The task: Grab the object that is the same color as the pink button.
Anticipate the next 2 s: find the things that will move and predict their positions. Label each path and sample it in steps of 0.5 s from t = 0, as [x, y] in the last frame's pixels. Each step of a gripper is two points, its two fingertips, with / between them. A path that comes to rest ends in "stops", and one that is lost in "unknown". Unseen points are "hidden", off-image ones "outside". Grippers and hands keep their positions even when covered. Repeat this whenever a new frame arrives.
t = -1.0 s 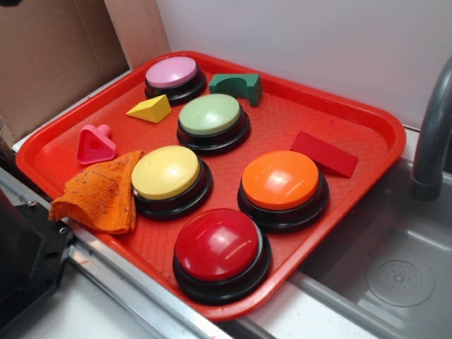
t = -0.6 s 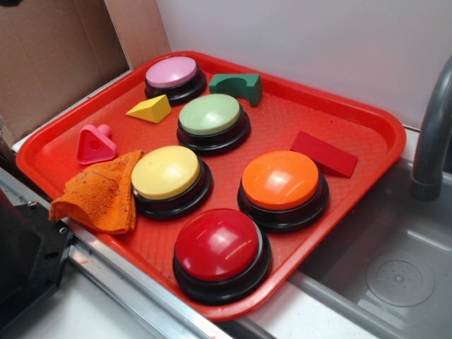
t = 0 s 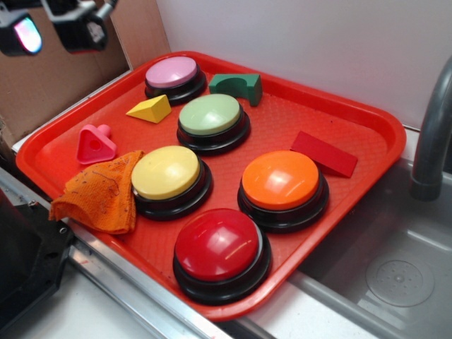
pink triangular toy: [96, 145] [96, 145] [94, 143] [99, 137] [96, 127]
robot's right gripper: [36, 57]/[89, 54] [65, 116]/[118, 110] [72, 155]/[122, 150] [79, 154]/[124, 149] [76, 150]/[122, 146]

